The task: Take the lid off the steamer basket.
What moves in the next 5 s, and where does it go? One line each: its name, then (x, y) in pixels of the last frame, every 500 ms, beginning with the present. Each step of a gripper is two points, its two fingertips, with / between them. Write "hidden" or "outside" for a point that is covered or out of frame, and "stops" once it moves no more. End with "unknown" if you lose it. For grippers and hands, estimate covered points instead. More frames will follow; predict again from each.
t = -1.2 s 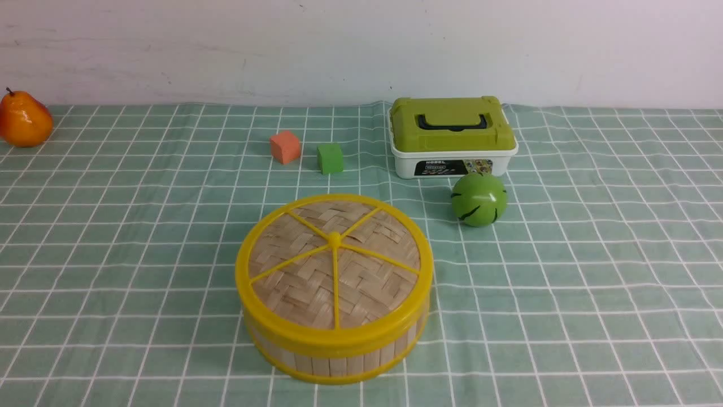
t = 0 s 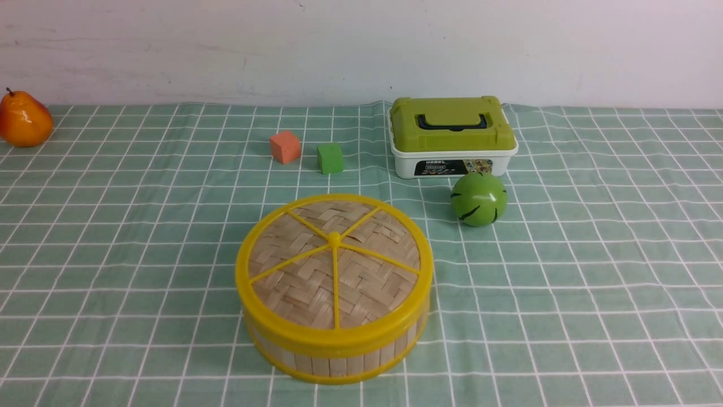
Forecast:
yellow-rimmed woven steamer lid: (334, 271) (334, 271) (334, 271) (334, 271) (334, 271) (334, 271) (334, 271) (334, 271) (334, 271) (348, 217) (437, 134)
robot's right gripper: outside outside outside outside outside (668, 185)/(670, 184) (427, 194)/(431, 192) (298, 225)/(331, 207) (311, 241)/(328, 231) (315, 236)/(322, 232) (400, 64)/(410, 59)

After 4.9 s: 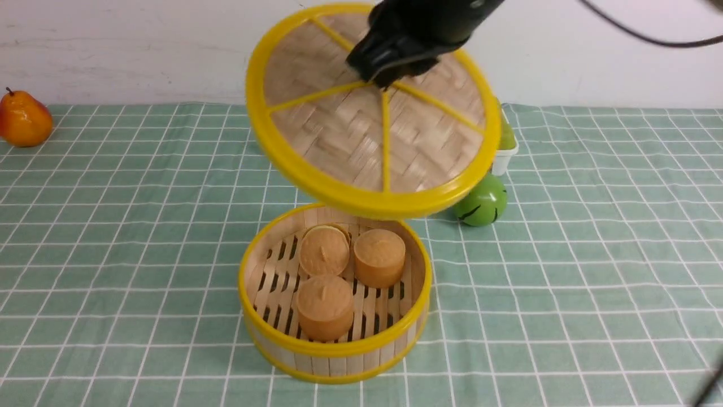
yellow-rimmed woven steamer lid: (374, 110) (565, 214) (572, 295) (564, 317) stops
robot's right gripper: (359, 71)/(368, 66) (594, 214)/(604, 211) (559, 251)/(568, 251) (546, 254)/(577, 253) (697, 183)/(721, 180) outside outside outside outside outside outside

